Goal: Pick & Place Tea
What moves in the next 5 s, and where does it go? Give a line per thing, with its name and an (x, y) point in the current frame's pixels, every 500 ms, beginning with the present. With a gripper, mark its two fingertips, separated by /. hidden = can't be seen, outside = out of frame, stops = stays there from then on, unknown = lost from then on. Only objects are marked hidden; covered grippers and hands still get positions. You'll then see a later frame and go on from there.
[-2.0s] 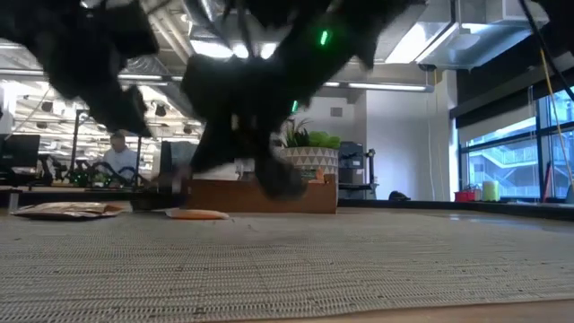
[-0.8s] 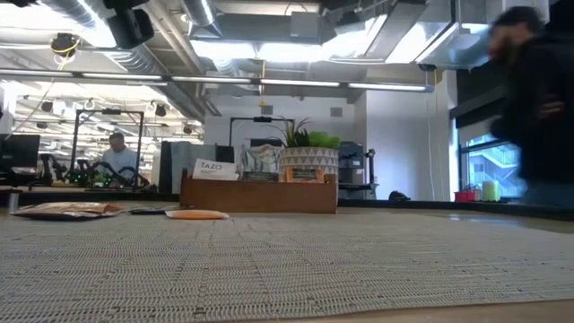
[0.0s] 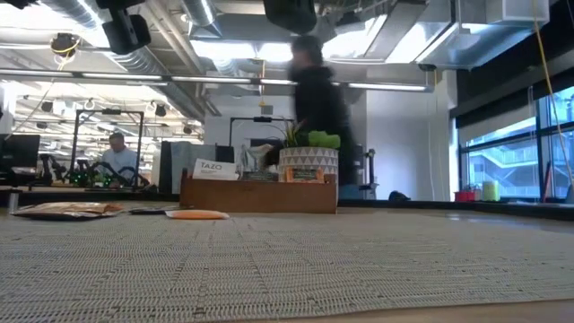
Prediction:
dark purple tea packet: hidden hidden hidden hidden (259, 151) (263, 174) (264, 179) (263, 184) stops
second dark purple tea packet: (151, 210) (151, 210) (141, 210) (131, 210) (126, 210) stops
white and orange Tazo tea packet: (197, 214) (197, 214) (182, 214) (166, 214) (157, 214) stops
orange foil tea packet: (68, 208) (68, 208) (55, 208) (42, 207) (34, 207) stops
robot's left gripper: outside outside (215, 72)/(215, 72) (241, 120)/(241, 120) (256, 138)/(256, 138) (262, 169)/(262, 169) (262, 170)/(262, 170) (264, 175)/(264, 175) (261, 144)/(261, 144) (227, 66)/(227, 62) (155, 132)/(155, 128)
robot's right gripper: outside outside (363, 131)/(358, 131) (419, 226)/(417, 226) (390, 204)/(389, 207) (389, 203)/(387, 206) (389, 203)/(387, 205) (389, 202)/(387, 205) (387, 201)/(385, 204) (364, 183)/(363, 188) (288, 68)/(287, 78)

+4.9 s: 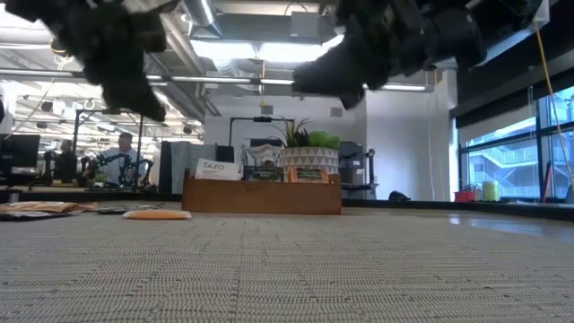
second dark purple tea packet: (126, 210) (126, 210) (128, 208) (137, 207) (140, 206) (145, 206) (145, 209) (146, 208) (150, 206) (175, 161) (283, 147)
white and orange Tazo tea packet: (157, 214) (157, 214) (157, 214) (163, 214) (166, 215) (171, 215) stops
orange foil tea packet: (34, 207) (34, 207) (36, 206) (42, 207) (44, 207) (48, 208) stops
robot's left gripper: (165, 119)/(165, 114) (121, 166)/(122, 165) (102, 205)/(102, 207) (108, 214)/(108, 217) (110, 212)/(110, 215) (115, 211)/(116, 214) (117, 210)/(118, 213) (119, 210)/(119, 212) (121, 208)/(121, 211) (127, 177)/(127, 177) (130, 161)/(130, 160)
robot's right gripper: (294, 81)/(292, 90) (272, 68)/(273, 79) (209, 94)/(221, 113) (173, 152)/(194, 170) (163, 183)/(186, 201) (161, 184)/(184, 203) (164, 194)/(181, 208) (159, 197)/(176, 211) (167, 203)/(168, 204) (191, 155)/(191, 155) (291, 134)/(291, 134)

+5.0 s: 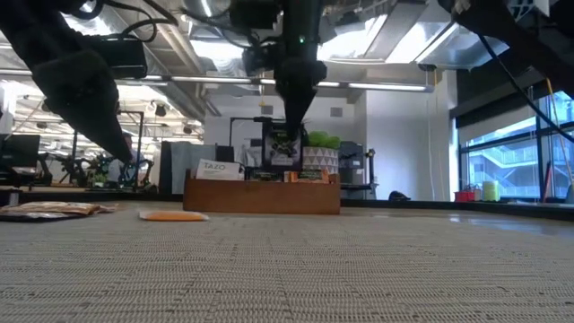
second dark purple tea packet: (283, 147) (274, 161) (268, 175) (270, 186) stops
white and orange Tazo tea packet: (173, 215) (173, 215) (173, 215) (173, 215) (173, 215) (180, 213) (184, 212) (185, 212) (185, 211) (188, 199) (204, 150)
robot's left gripper: (130, 161)/(130, 160) (130, 161)/(130, 160) (130, 161)/(130, 161) (143, 155)/(143, 154) (165, 177)/(164, 177) (153, 221)/(151, 224) (152, 234)/(151, 237) (151, 235)/(150, 238) (150, 235)/(149, 238) (151, 234)/(150, 237) (150, 218)/(147, 221)
robot's right gripper: (291, 134)/(291, 134) (275, 140)/(275, 140) (278, 165)/(278, 165) (276, 158)/(276, 155) (229, 136)/(228, 140) (210, 177)/(212, 178) (203, 180)/(211, 187) (186, 177)/(204, 189) (185, 202)/(207, 214) (182, 201)/(196, 210) (194, 192)/(195, 192)

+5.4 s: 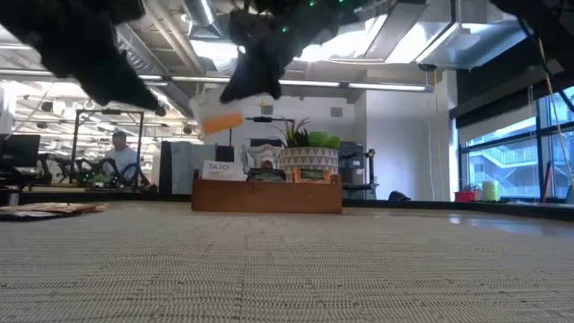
white and orange Tazo tea packet: (217, 110) (226, 137) (228, 151) (224, 166) (222, 179) (220, 183) stops
robot's left gripper: (160, 114)/(157, 109) (161, 74)/(158, 68) (162, 73)/(159, 67) (163, 71)/(160, 65) (163, 71)/(160, 65) (160, 71)/(157, 65) (157, 73)/(154, 66) (97, 133)/(93, 127) (20, 175)/(17, 174) outside outside
robot's right gripper: (221, 103)/(221, 104) (232, 126)/(233, 126) (234, 142)/(234, 142) (227, 164)/(227, 164) (229, 175)/(229, 175) (225, 175)/(228, 175) (234, 161)/(244, 159) (242, 169)/(249, 170) (178, 88)/(187, 95) (149, 99)/(162, 107) (83, 155)/(103, 158)

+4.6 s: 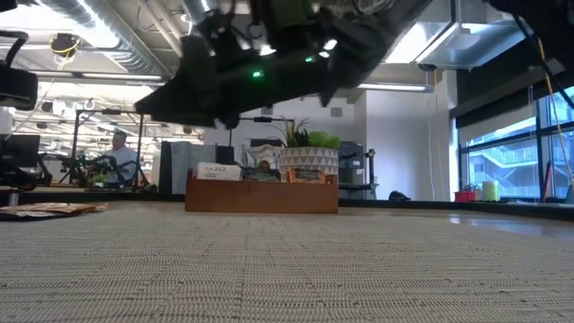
orange foil tea packet: (46, 208) (46, 208) (44, 206) (44, 198) (45, 197) (55, 191) (63, 182) (81, 178) (85, 178) (91, 187) (91, 187)
robot's left gripper: outside outside outside outside outside (8, 193)/outside (41, 178)/(27, 183) (76, 169)/(65, 175) (87, 167)/(70, 177) (100, 159)/(73, 175) (106, 154)/(83, 170)
robot's right gripper: (138, 105)/(152, 114) (77, 162)/(96, 164) (76, 203)/(97, 200) (90, 217)/(109, 211) (90, 217)/(109, 210) (90, 217)/(109, 210) (90, 218)/(109, 211) (90, 218)/(109, 211) (90, 218)/(109, 212) (90, 218)/(109, 212) (86, 213)/(105, 207)

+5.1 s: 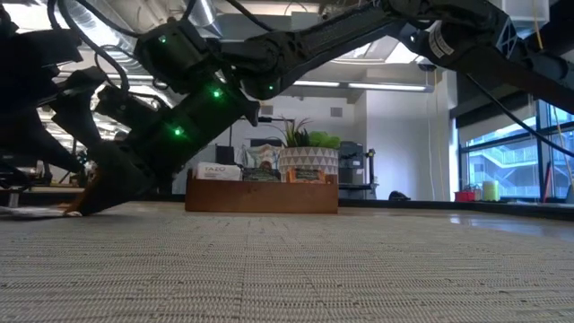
orange foil tea packet: (91, 188) (82, 197) (88, 202) (90, 199) (92, 197) (96, 194) (103, 188) (194, 136) (275, 141) (293, 156) (298, 169)
robot's left gripper: (105, 155)/(82, 170) (100, 180)/(80, 193) (87, 195)/(70, 205) (83, 198)/(66, 207) (83, 198)/(66, 207) (81, 199)/(65, 208) (89, 188)/(74, 196) (107, 109)/(94, 109) (111, 93)/(100, 91) stops
robot's right gripper: (85, 208)/(103, 201) (89, 196)/(107, 189) (104, 207)/(120, 197) (99, 196)/(117, 185) (75, 186)/(98, 193) (92, 184)/(110, 193) (112, 188)/(113, 188) (192, 128)/(192, 128) (292, 133)/(292, 133) (315, 155)/(315, 155) (312, 173)/(312, 172)

